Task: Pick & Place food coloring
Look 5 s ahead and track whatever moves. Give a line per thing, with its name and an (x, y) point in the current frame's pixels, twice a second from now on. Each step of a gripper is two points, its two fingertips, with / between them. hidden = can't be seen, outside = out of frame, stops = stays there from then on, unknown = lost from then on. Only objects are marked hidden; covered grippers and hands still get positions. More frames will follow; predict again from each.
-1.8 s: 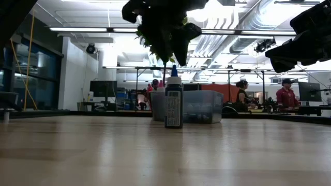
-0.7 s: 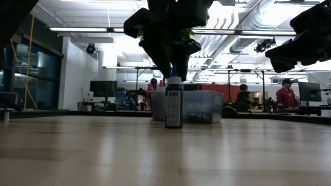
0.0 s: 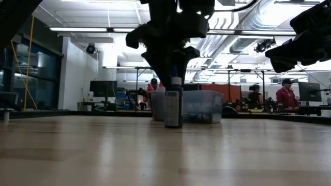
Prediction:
blue food coloring bottle: (174, 100) (174, 100) (174, 100) (168, 97) (163, 46) (173, 45) (173, 63) (173, 81) (174, 100) stops
robot's left gripper: (178, 90)/(167, 90) (178, 90)/(166, 89) (176, 90)/(169, 89) (171, 87)/(165, 86) (166, 44)/(160, 41) (173, 39)/(172, 39) (178, 61)/(179, 61) (173, 81)/(175, 81) (173, 90)/(176, 90) stops

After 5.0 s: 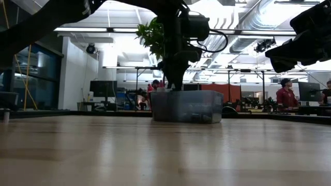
robot's left gripper: (174, 90)/(177, 91) (173, 90)/(177, 91) (175, 90)/(178, 91) (183, 82)/(187, 83) (195, 36)/(198, 33) (172, 11)/(171, 4) (136, 5)/outside (98, 26)/(94, 16) (84, 42)/(77, 31) (83, 41)/(76, 28) (78, 45)/(69, 32)

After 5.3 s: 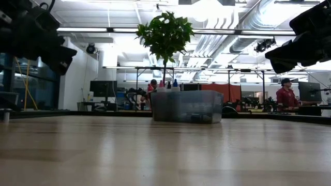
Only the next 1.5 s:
robot's left gripper: (74, 52)/(63, 41) (83, 67)/(76, 61) stops

